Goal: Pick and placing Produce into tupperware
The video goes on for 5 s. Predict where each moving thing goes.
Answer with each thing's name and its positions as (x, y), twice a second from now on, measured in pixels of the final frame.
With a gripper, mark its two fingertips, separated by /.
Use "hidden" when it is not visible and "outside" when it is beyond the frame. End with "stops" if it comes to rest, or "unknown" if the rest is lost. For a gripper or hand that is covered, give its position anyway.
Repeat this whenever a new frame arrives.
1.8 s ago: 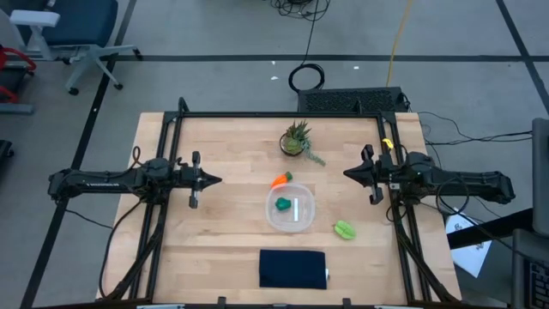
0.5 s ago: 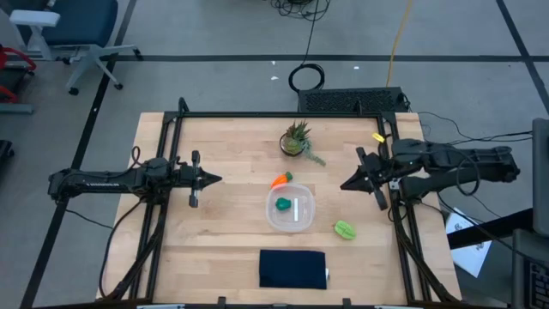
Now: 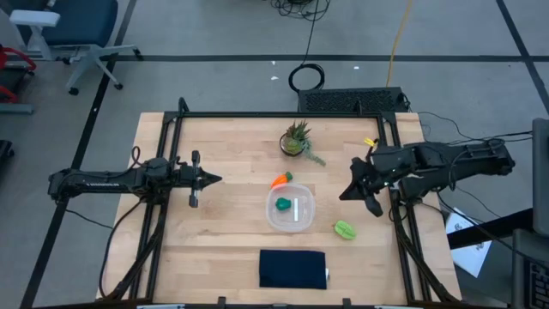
robot's right gripper: (342, 199)/(342, 199) (345, 205)/(345, 205) (350, 214)/(350, 214) (346, 221)/(347, 218) (349, 231)/(354, 218) (346, 234)/(351, 218) (341, 235)/(346, 218) (342, 234)/(346, 217) (341, 233)/(345, 219) (342, 232)/(345, 220) (341, 228)/(344, 217)

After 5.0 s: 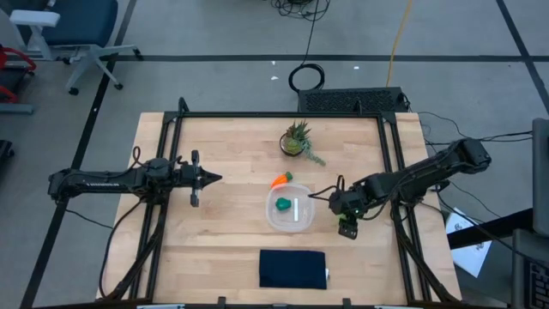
light green toy lettuce: (346, 220) (343, 215) (341, 211) (329, 205) (318, 198) (307, 194) (302, 192) (296, 199) (294, 205) (294, 209) (294, 210)
robot's right gripper: (341, 228)/(344, 217) (338, 226)/(339, 215) (340, 222)/(341, 210) (328, 217)/(327, 205) (317, 207)/(316, 195) (307, 203)/(305, 191) (297, 198)/(294, 186) (293, 205)/(290, 192) (292, 210)/(290, 198) (292, 215)/(290, 203) (293, 216)/(292, 205)

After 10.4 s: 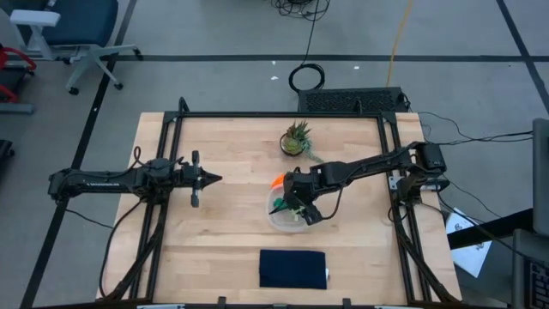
robot's right gripper: (296, 212)/(290, 199) (294, 205)/(292, 199) (294, 198)/(294, 198) (304, 170)/(304, 170) (328, 163)/(328, 163) (331, 175)/(331, 175) (337, 174)/(337, 174) (340, 183)/(340, 183) stops

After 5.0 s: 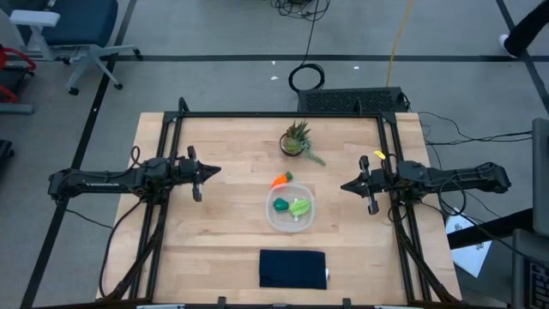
robot's left gripper: (221, 169)/(221, 169) (228, 161)/(228, 161) (241, 156)/(242, 156) (251, 152)/(251, 153) (264, 160)/(264, 161) (272, 164)/(272, 165) (276, 173)/(276, 174) (276, 168)/(276, 180) (278, 167)/(277, 183) (279, 168)/(278, 185) (280, 170)/(279, 187)

